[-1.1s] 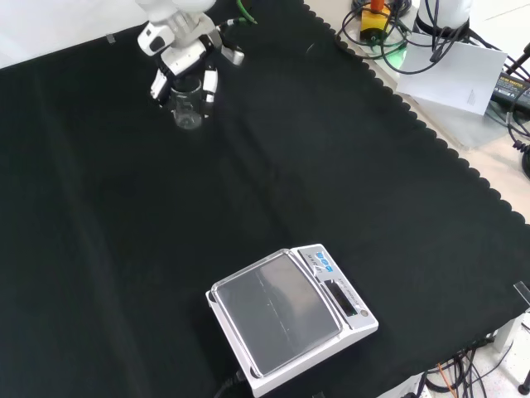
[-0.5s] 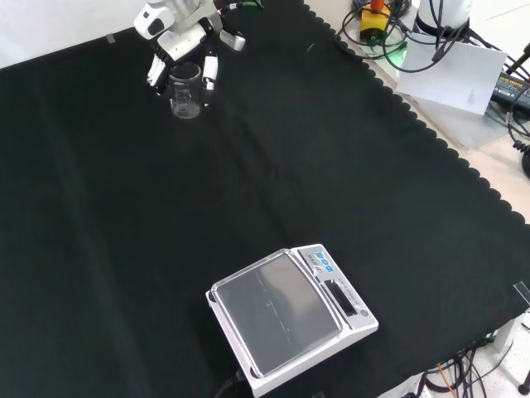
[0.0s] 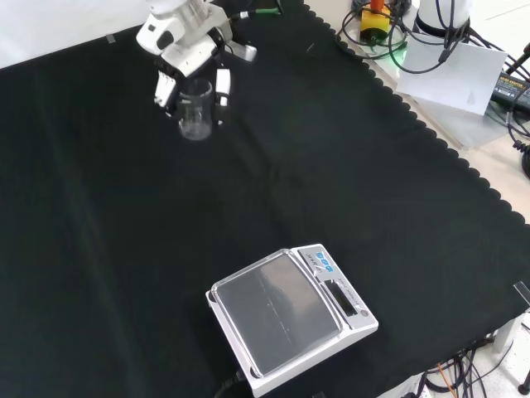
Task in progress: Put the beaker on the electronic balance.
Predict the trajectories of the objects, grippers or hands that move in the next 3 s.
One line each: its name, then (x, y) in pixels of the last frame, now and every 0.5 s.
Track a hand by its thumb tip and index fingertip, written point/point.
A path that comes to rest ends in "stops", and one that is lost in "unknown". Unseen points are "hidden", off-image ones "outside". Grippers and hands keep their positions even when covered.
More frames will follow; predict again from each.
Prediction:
clear glass beaker: (195, 109) (218, 162) (240, 216) (259, 250) (275, 277) (280, 273) (280, 273)
five-fingered robot hand: (219, 123)/(178, 117) (246, 173)/(202, 176) (272, 223)/(227, 235) (289, 255)/(248, 272) (302, 280)/(264, 304) (309, 275)/(257, 312) (323, 263)/(253, 309)

